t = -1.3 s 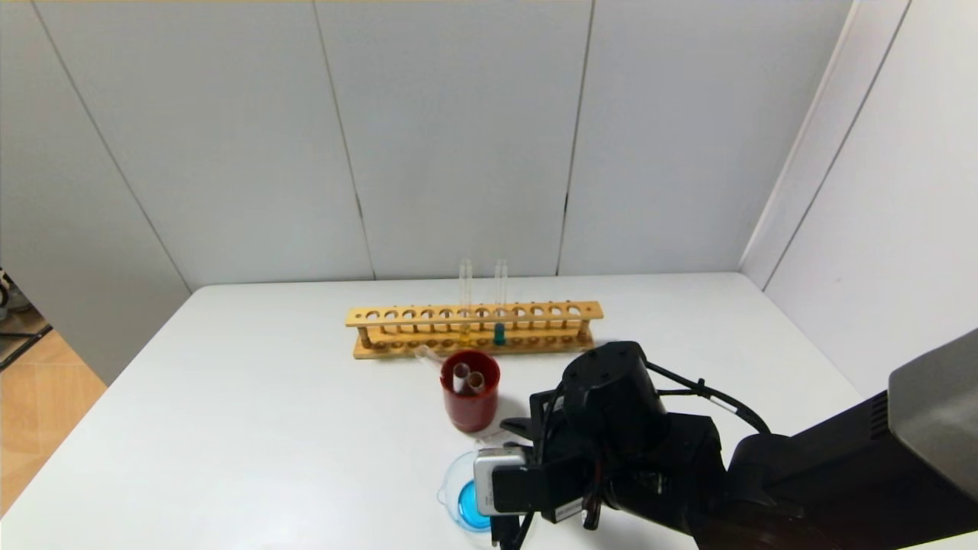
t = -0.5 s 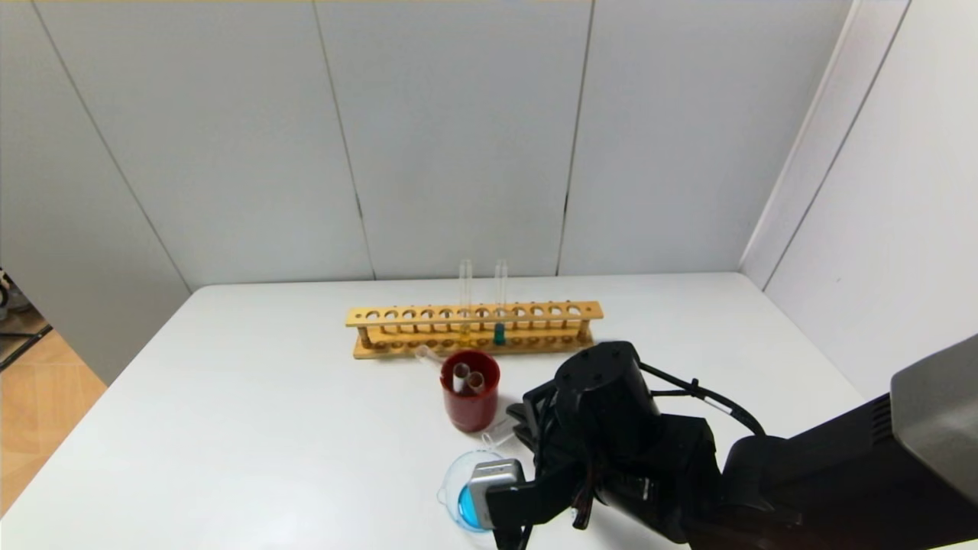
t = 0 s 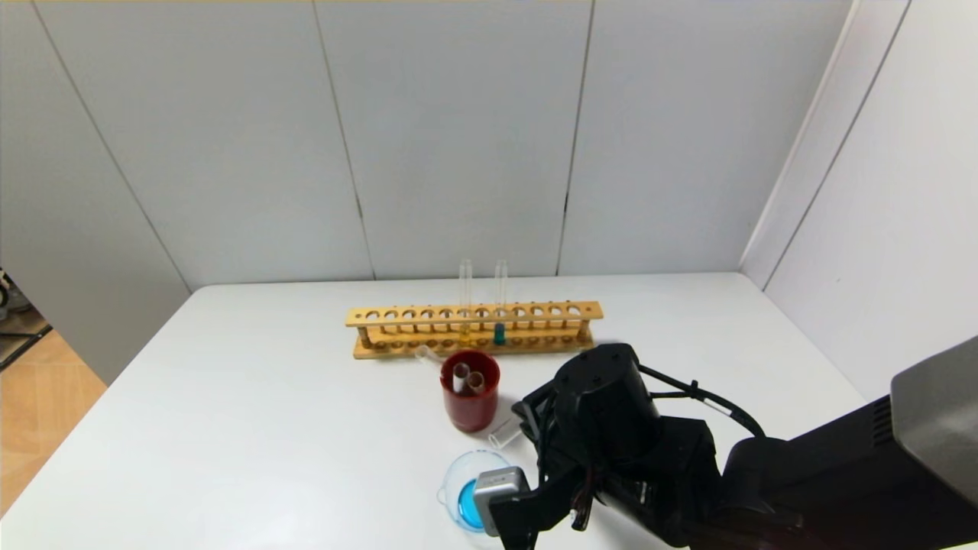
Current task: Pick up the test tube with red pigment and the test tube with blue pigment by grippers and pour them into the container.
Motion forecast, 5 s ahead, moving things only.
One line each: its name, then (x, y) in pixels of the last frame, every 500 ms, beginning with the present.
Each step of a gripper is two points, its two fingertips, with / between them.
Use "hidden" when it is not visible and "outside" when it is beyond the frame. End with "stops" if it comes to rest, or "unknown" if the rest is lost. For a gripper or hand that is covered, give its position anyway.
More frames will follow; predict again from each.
test tube with red pigment: (547, 412) (545, 412) (544, 411) (542, 411) (541, 411) (537, 412) (533, 413) (530, 413) (529, 409) (525, 404) (523, 401)
black robot gripper: (512, 406)/(521, 426) (510, 410)/(521, 428) (509, 413)/(520, 430) (507, 416)/(520, 431) (506, 417)/(520, 432) (505, 418)/(517, 434) (500, 422)/(513, 437) (495, 426)/(510, 439) (491, 424)/(507, 438) (487, 427)/(502, 440) (484, 429)/(500, 442)

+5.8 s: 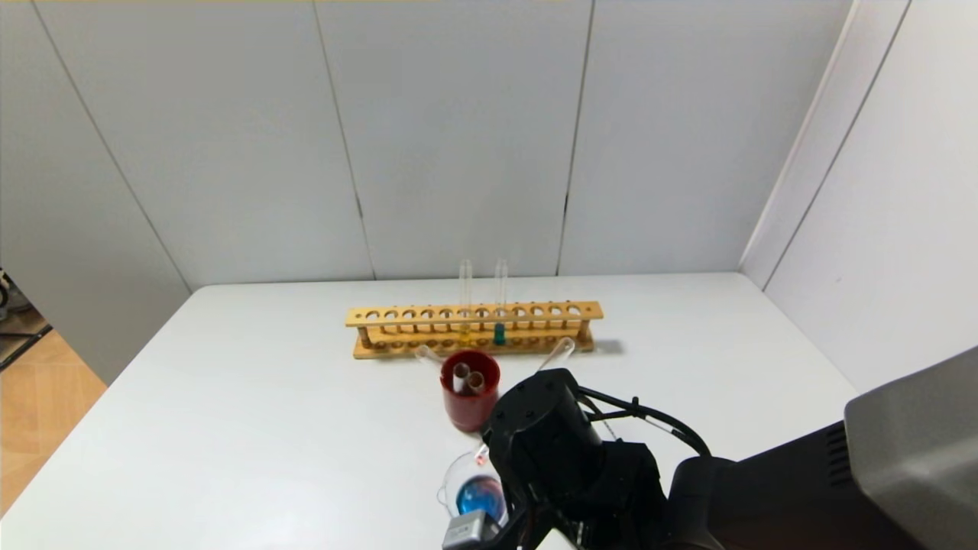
test tube with red pigment: (526, 400) (528, 402) (529, 402) (525, 405) (517, 411) (511, 408) (518, 350) (544, 267) (516, 290) (487, 313) (482, 322)
black robot gripper: (483, 431)/(500, 443) (482, 435)/(500, 447) (481, 436)/(500, 449) (479, 431)/(495, 445) (476, 421)/(489, 438) (474, 404)/(484, 421) (492, 338)/(507, 342) (531, 244)/(554, 235) (504, 264)/(526, 257) (478, 285)/(499, 280) (473, 293)/(494, 289)

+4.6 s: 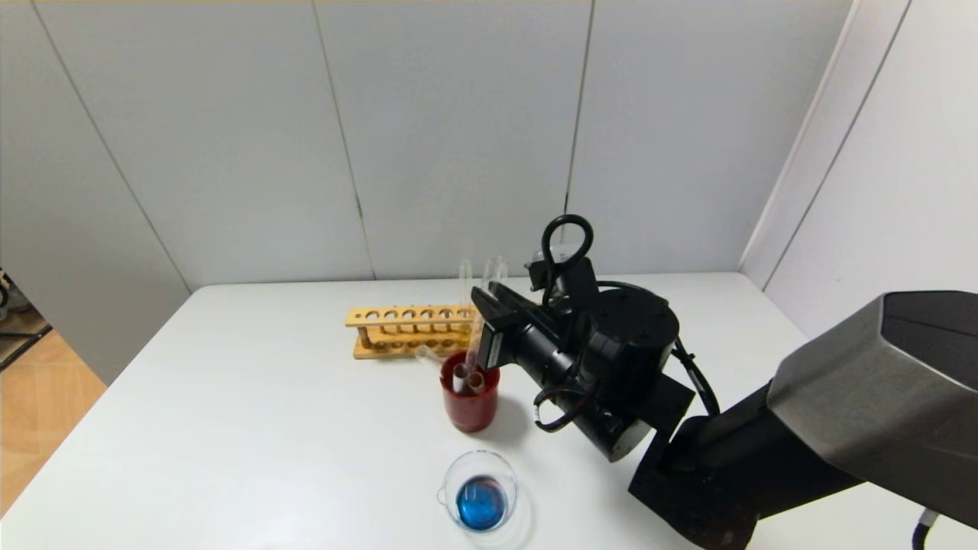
test tube with red pigment: (481, 318) (482, 324) (483, 328) (479, 329) (467, 342) (458, 348) (469, 336) (481, 337) (480, 356) (478, 362) (476, 373)
black robot gripper: (472, 289)/(494, 284) (474, 294)/(494, 290) (475, 298)/(494, 294) (469, 299)/(489, 294) (452, 317)/(471, 310) (437, 325)/(457, 318) (449, 308)/(469, 301) (465, 307)/(485, 299) (469, 328)/(491, 319) (469, 334)/(489, 325) (458, 346)/(487, 335)

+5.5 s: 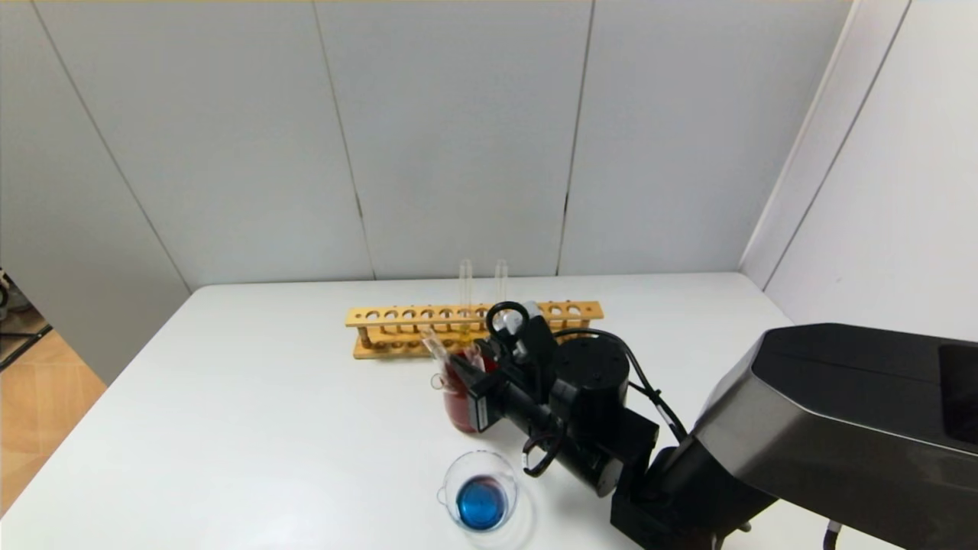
black robot gripper: (448, 357)/(486, 345) (444, 335)/(506, 311) (477, 270)/(546, 247) (677, 144)/(753, 126) (854, 50)/(935, 34) outside outside outside outside outside outside

